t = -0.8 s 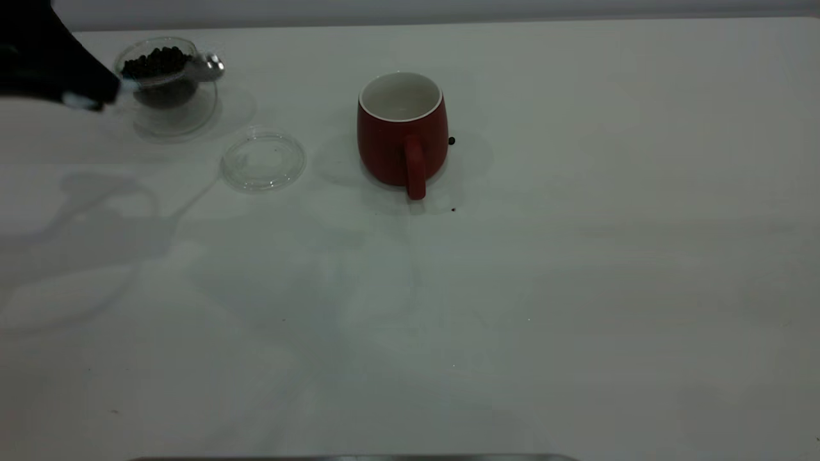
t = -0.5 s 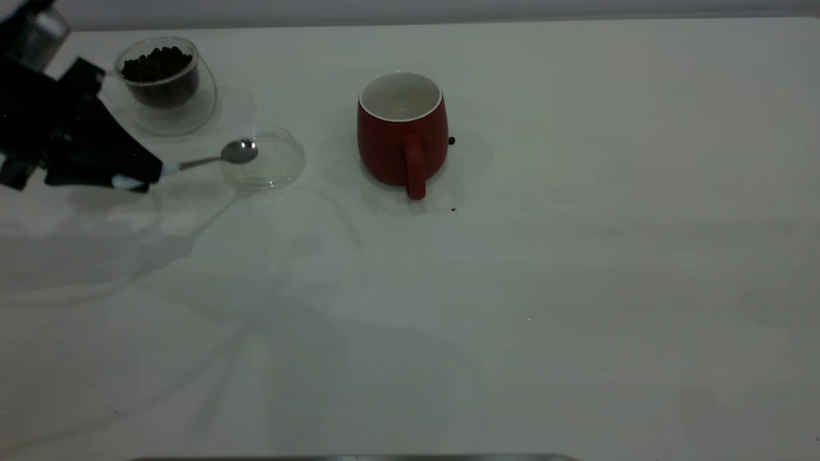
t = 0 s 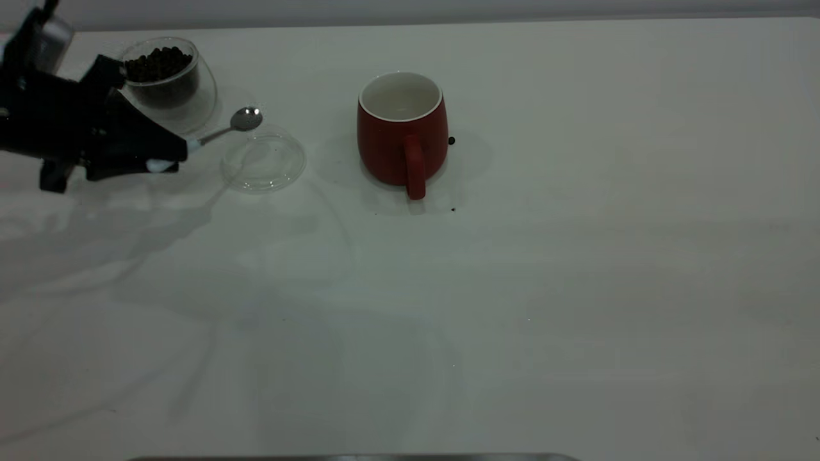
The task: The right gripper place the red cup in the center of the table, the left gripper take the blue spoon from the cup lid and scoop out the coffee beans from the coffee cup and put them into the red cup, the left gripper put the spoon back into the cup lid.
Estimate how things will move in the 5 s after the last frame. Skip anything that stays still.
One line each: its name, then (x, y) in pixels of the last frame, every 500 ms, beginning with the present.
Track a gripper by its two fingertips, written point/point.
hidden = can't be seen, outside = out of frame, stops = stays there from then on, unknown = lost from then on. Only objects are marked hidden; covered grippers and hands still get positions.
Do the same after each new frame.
metal spoon with light blue handle: (206, 140) (224, 145) (226, 152) (228, 160) (231, 165) (238, 165) stops
robot's left gripper: (182, 165)/(187, 158) (201, 167)/(205, 159) (205, 189)/(210, 181) (202, 186)/(207, 178) (207, 189)/(212, 180) (206, 195)/(221, 163) (144, 139)/(155, 103) outside outside outside outside

